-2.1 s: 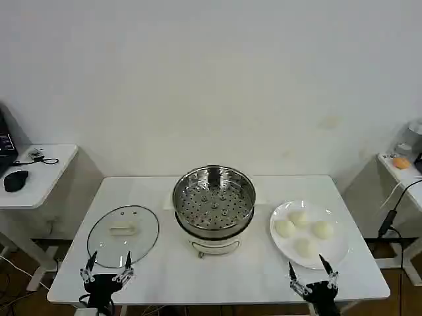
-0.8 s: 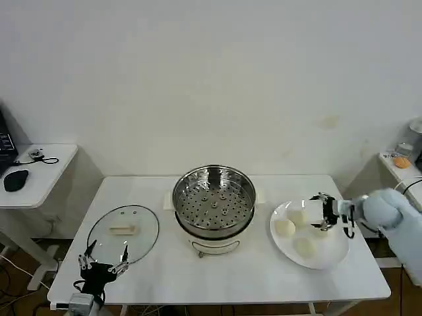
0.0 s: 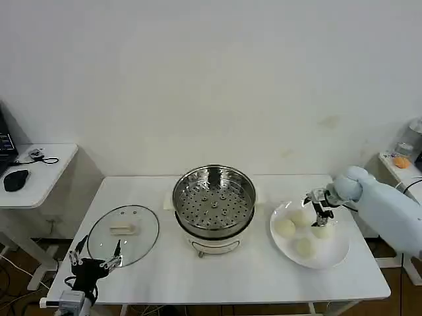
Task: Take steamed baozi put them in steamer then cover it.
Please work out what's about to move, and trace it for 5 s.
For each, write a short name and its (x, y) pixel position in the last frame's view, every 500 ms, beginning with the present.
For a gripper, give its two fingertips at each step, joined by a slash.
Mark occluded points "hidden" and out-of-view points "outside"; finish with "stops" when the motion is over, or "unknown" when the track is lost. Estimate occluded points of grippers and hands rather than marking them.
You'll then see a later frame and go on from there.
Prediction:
white baozi: (298, 219) (298, 219) (298, 218) (298, 213) (294, 187) (262, 162) (220, 172) (216, 178) (212, 184) stops
robot's left gripper: (91, 233)/(119, 237) (88, 233)/(116, 237) (88, 233)/(116, 237) (88, 233)/(116, 236) (88, 233)/(117, 236) (84, 229)/(113, 233) (77, 231)/(106, 234) (75, 232)/(104, 235) (75, 231)/(104, 234) (79, 232)/(108, 235) (88, 229)/(116, 233)
robot's right gripper: (308, 227)/(301, 209) (304, 229)/(298, 211) (301, 229)/(296, 215) (303, 221)/(297, 208) (294, 186)/(289, 172) (251, 170)/(243, 155) (218, 185)/(205, 174) (217, 188)/(203, 181) (219, 190)/(203, 183) (219, 185)/(201, 178) (238, 171)/(221, 157)

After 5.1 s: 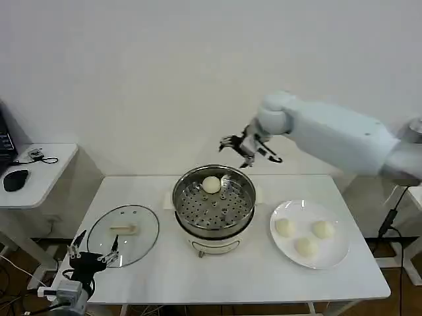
white baozi: (285, 228) (285, 228) (285, 228) (285, 228) (285, 228) (285, 225) (286, 206) (271, 178) (220, 180) (197, 192) (193, 200)
robot's left gripper: (90, 228)/(118, 232) (94, 219)/(121, 224) (87, 215)/(115, 220) (85, 214)/(113, 219) (86, 213)/(114, 219) (85, 214)/(112, 219) (85, 213)/(112, 218) (84, 208)/(112, 213) (75, 208)/(104, 212) stops
robot's right gripper: (249, 173)/(233, 158) (301, 209)/(290, 188) (305, 235)/(298, 213) (293, 240)/(288, 220) (286, 238)/(281, 219) (284, 237)/(280, 221) (293, 215)/(289, 199) (259, 180)/(255, 162) (210, 192)/(207, 174) (192, 206)/(191, 189) (190, 212)/(189, 192)

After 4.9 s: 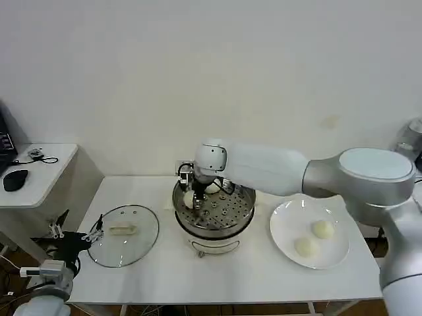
white baozi: (305, 247) (305, 247) (305, 247) (305, 247) (305, 247) (305, 247) (305, 247) (308, 240) (303, 209) (257, 192) (226, 189)
robot's left gripper: (72, 207)/(101, 211) (75, 208)/(104, 212) (82, 206)/(110, 211) (91, 206)/(118, 212) (92, 208)/(119, 214) (92, 210)/(119, 215) (92, 210)/(119, 216) (92, 210)/(119, 215) (90, 208)/(117, 213) (83, 208)/(111, 213) (77, 210)/(106, 215)
robot's right gripper: (190, 212)/(189, 192) (194, 201)/(192, 180) (244, 189)/(238, 168) (308, 219)/(300, 196) (322, 251)/(314, 228) (314, 259)/(308, 238) (309, 261)/(304, 242) (313, 254)/(308, 237) (306, 205)/(301, 189) (254, 180)/(245, 163) (223, 208)/(210, 195)

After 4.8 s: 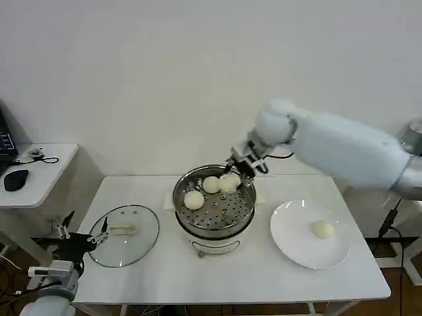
white baozi: (229, 182) (220, 199) (211, 215) (209, 218) stops
white baozi: (322, 229) (322, 229) (322, 229) (322, 229) (322, 229) (322, 229) (322, 229) (322, 229) (322, 229) (321, 223) (299, 190)
robot's left gripper: (78, 209)/(107, 214) (73, 212)/(102, 216) (72, 213)/(101, 217) (74, 211)/(104, 215) (77, 208)/(105, 213) (85, 208)/(113, 213) (87, 209)/(114, 214) (86, 211)/(113, 216) stops
robot's right gripper: (231, 197)/(220, 182) (216, 219)/(201, 208) (217, 227)/(199, 214) (221, 215)/(203, 200) (255, 188)/(244, 169) (312, 210)/(306, 188) (331, 232)/(327, 212) (327, 240)/(324, 220) (322, 241)/(319, 224) (321, 237)/(319, 222) (300, 197)/(298, 181)

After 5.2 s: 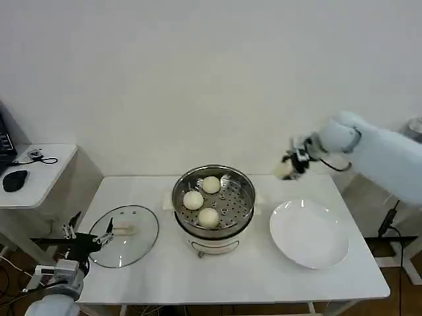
white baozi: (284, 170) (244, 176) (225, 191) (231, 199) stops
robot's left gripper: (84, 210)/(112, 215) (79, 208)/(108, 213) (76, 208)/(105, 212) (77, 209)/(105, 213) (78, 209)/(106, 214) (81, 209)/(109, 213) (88, 212)/(115, 216) (90, 214)/(115, 224) (120, 228)/(130, 243) (122, 220)/(127, 234) (123, 214)/(127, 228)
robot's right gripper: (278, 180)/(276, 163) (228, 187)/(228, 171) (222, 203)/(223, 187) (227, 211)/(229, 191) (228, 202)/(230, 182) (221, 178)/(228, 157) (226, 146)/(245, 130) (299, 176)/(324, 171) (351, 213)/(381, 213) (363, 224)/(395, 225) (366, 229)/(399, 231)

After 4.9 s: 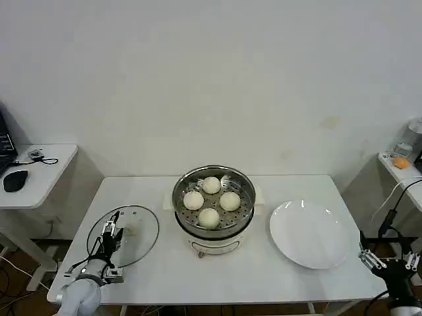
glass lid with cream handle: (123, 236) (123, 236) (119, 233) (109, 216) (122, 196) (148, 191) (175, 190) (196, 191) (208, 195) (214, 197) (214, 197)
robot's left gripper: (123, 214)/(126, 229) (126, 218)/(126, 218) (124, 217)/(124, 217) (113, 203)/(113, 203) (119, 176)/(119, 176) (150, 169)/(150, 169) (178, 165)/(178, 165) (205, 170)/(205, 170) (219, 175)/(219, 175) (221, 177)/(221, 177) (222, 171)/(223, 187)
robot's right gripper: (366, 228)/(399, 229) (368, 230)/(402, 233) (367, 230)/(400, 232) (357, 229)/(389, 229) (347, 226)/(377, 225) (340, 226)/(371, 224) (337, 230)/(367, 228) (329, 232)/(359, 230) (322, 235)/(351, 231) (320, 236)/(349, 233) (318, 237)/(346, 233)

